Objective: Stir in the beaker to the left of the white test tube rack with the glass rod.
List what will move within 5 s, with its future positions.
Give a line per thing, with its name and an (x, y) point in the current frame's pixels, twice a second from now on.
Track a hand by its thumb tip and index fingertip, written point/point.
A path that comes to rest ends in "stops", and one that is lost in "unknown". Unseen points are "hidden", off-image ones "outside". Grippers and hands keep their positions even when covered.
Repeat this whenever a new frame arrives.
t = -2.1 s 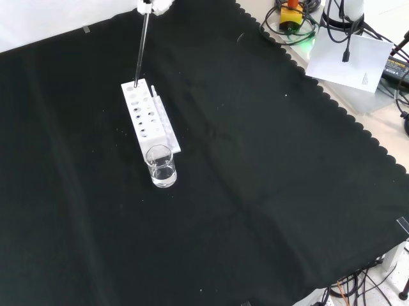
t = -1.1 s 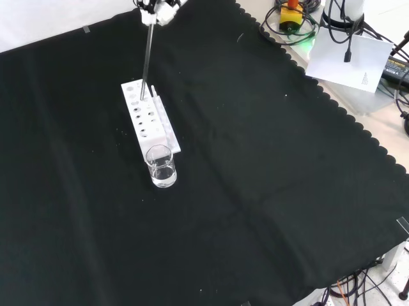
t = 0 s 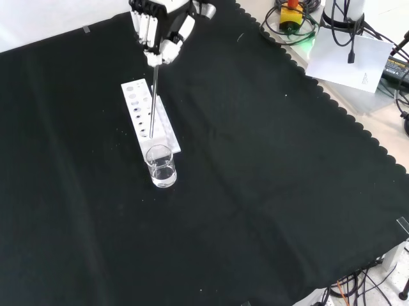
glass rod: (155, 98) (159, 115) (163, 128) (162, 137) (159, 143) (160, 145) (162, 145) (163, 146) (157, 145) (158, 137) (162, 135)
white robot hand: (163, 59)/(155, 62) (166, 78)/(158, 82) (169, 92)/(162, 97) (168, 103)/(161, 108) (164, 110)/(157, 116) (164, 112)/(157, 117) (166, 112)/(159, 118) (168, 112)/(160, 118) (162, 111)/(155, 117) (163, 103)/(156, 109) (169, 101)/(161, 106)

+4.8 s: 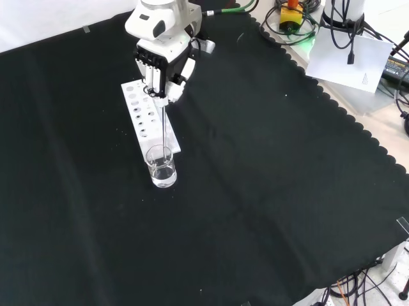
glass rod: (164, 132) (161, 139) (158, 143) (156, 137) (158, 140) (154, 141) (157, 138) (160, 133) (160, 130) (160, 127) (160, 124)
white robot hand: (170, 98)/(162, 103) (166, 105)/(159, 110) (163, 109)/(156, 114) (161, 102)/(153, 107) (164, 105)/(156, 111) (159, 106)/(152, 112) (163, 102)/(155, 107) (167, 97)/(159, 102) (168, 93)/(161, 99) (169, 90)/(161, 95) (169, 86)/(161, 91)

